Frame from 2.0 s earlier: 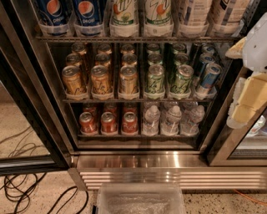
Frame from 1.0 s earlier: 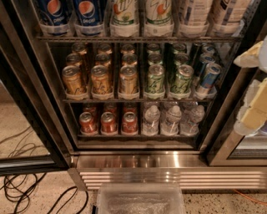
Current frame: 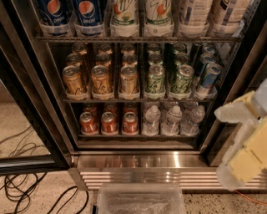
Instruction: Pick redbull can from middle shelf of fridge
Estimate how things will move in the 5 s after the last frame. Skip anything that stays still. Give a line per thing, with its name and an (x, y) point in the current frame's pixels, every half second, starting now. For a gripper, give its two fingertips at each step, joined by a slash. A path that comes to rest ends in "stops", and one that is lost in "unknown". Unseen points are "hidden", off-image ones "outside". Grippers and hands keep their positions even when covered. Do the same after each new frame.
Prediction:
robot gripper: (223, 184)/(216, 112) (205, 175)/(213, 111) (187, 166)/(210, 110) (174, 155)/(209, 106) (172, 140)/(213, 97) (175, 142)/(216, 101) (176, 138)/(219, 98) (175, 136)/(221, 95) (174, 143)/(227, 101) (173, 129)/(228, 94) (172, 120)/(227, 88)

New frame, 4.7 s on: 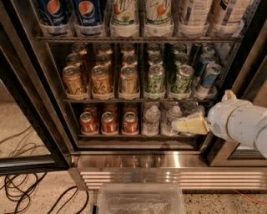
robot gripper: (173, 125)/(228, 91) (172, 117)/(227, 87) (172, 109)/(226, 82) (171, 106)/(226, 81) (173, 104)/(228, 80) (174, 103)/(233, 81) (175, 101)/(236, 82) (178, 99)/(236, 82) (180, 101)/(235, 84) (182, 101)/(234, 85) (185, 98)/(234, 85)

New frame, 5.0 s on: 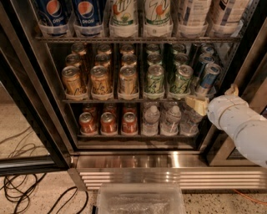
robot gripper: (185, 98)/(234, 85) (190, 88)/(234, 77) (194, 77)/(234, 68) (198, 70)/(234, 62) (200, 67)/(236, 60) (203, 65)/(238, 59) (204, 64)/(239, 57) (205, 66)/(243, 58) (204, 72)/(250, 61) (204, 79)/(257, 65) (202, 85)/(258, 71)

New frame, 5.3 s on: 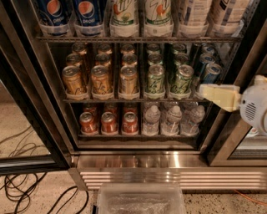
robot gripper: (200, 89)/(257, 76) (193, 101)/(248, 93) (191, 112)/(241, 107) (191, 110)/(237, 106) (196, 103)/(232, 100) (201, 98)/(222, 95) (201, 97)/(212, 92) (196, 97)/(218, 92) (191, 97)/(229, 92) (194, 94)/(227, 89) (197, 89)/(222, 86)

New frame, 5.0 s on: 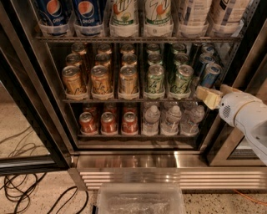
robot gripper: (197, 89)/(222, 86) (195, 88)/(219, 85) (196, 85)/(218, 82) (196, 83)/(218, 80) (196, 81)/(217, 78) (194, 80)/(217, 78) (189, 80)/(219, 78) (189, 80)/(220, 78) (191, 79)/(219, 78) (194, 78)/(218, 78) (194, 78)/(218, 78)

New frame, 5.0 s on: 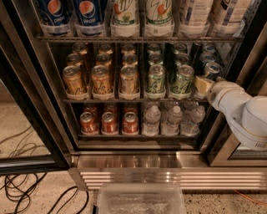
robot gripper: (194, 78)/(218, 78) (195, 78)/(218, 77) (195, 78)/(218, 78) (194, 78)/(218, 78) (195, 79)/(218, 78) (195, 79)/(218, 79) (196, 79)/(219, 79) (196, 79)/(220, 79) (197, 80)/(220, 81) (197, 80)/(221, 83) (196, 81)/(221, 84)

